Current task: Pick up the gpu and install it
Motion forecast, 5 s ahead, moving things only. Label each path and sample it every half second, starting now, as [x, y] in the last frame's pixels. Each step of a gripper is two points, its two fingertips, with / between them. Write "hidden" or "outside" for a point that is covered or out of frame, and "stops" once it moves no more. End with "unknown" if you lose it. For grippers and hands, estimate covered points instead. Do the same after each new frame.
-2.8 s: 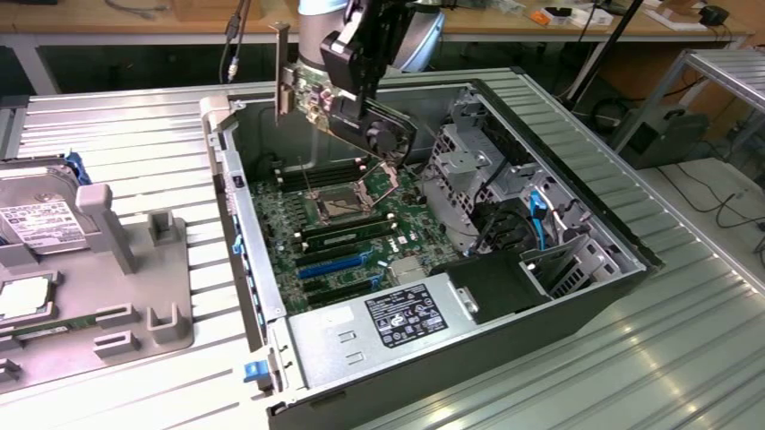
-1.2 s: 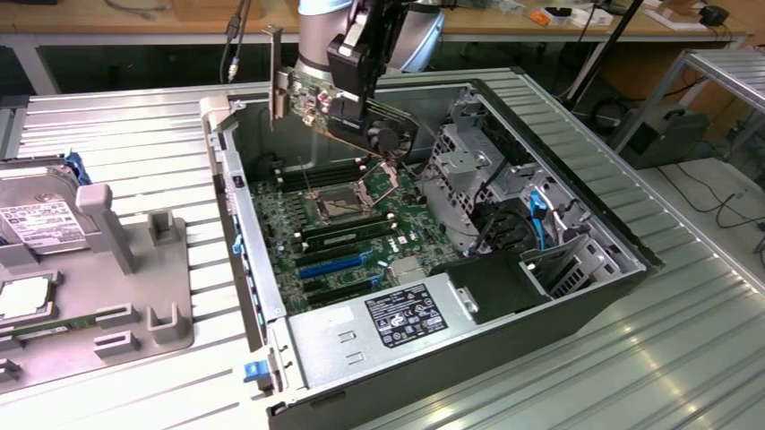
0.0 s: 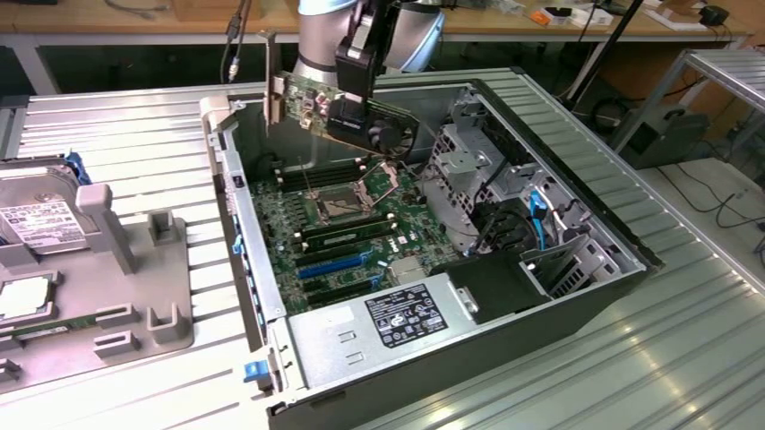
graphics card: [345, 115] [347, 115] [349, 115] [351, 115] [353, 115] [355, 116] [357, 116] [360, 116] [364, 117] [368, 117] [372, 118]
robot gripper: [357, 116]/[362, 110] [359, 116]/[363, 110] [361, 116]/[364, 110] [364, 116]/[367, 110] [367, 116]/[370, 110] [370, 116]/[372, 110] [374, 116]/[375, 110] [378, 116]/[378, 110] [382, 116]/[382, 110] [386, 116]/[385, 110] [390, 115]/[388, 109]

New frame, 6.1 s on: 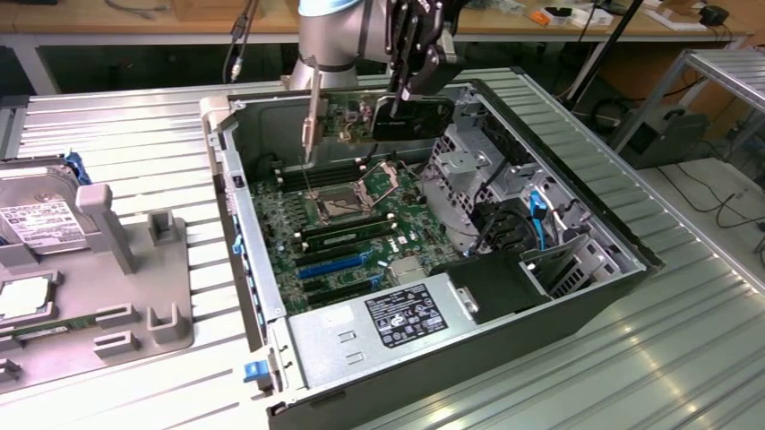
graphics card: [380, 118] [382, 119] [383, 120] [384, 121] [383, 124] [382, 126] [381, 129] [381, 131] [381, 133] stops
robot gripper: [398, 115]/[396, 109] [399, 116]/[397, 110] [401, 116]/[398, 111] [402, 118]/[399, 112] [402, 120]/[399, 114] [401, 123]/[399, 117] [401, 125]/[398, 119] [400, 127]/[398, 121] stops

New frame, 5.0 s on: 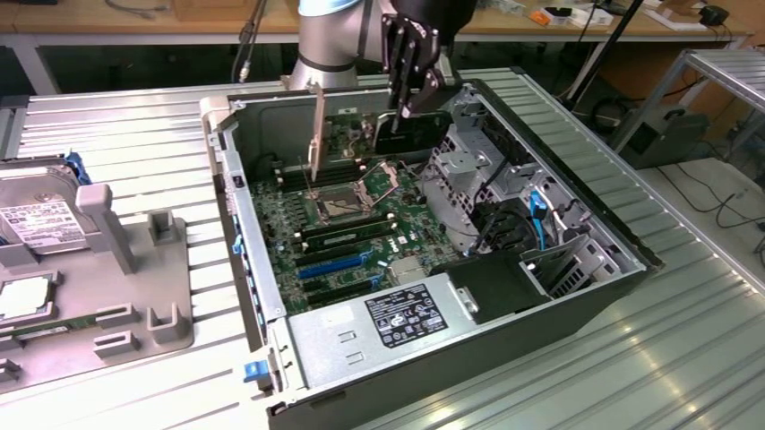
graphics card: [380, 137] [379, 140] [379, 143] [378, 146] [378, 149] [377, 151] [377, 154] [377, 156] [375, 159] stops
robot gripper: [399, 133]/[397, 127] [399, 135]/[396, 129] [398, 138]/[396, 132] [398, 140]/[396, 134] [397, 144]/[395, 138] [397, 146]/[394, 140] [396, 148]/[394, 142] [396, 151]/[393, 145] [394, 154]/[392, 148] stops

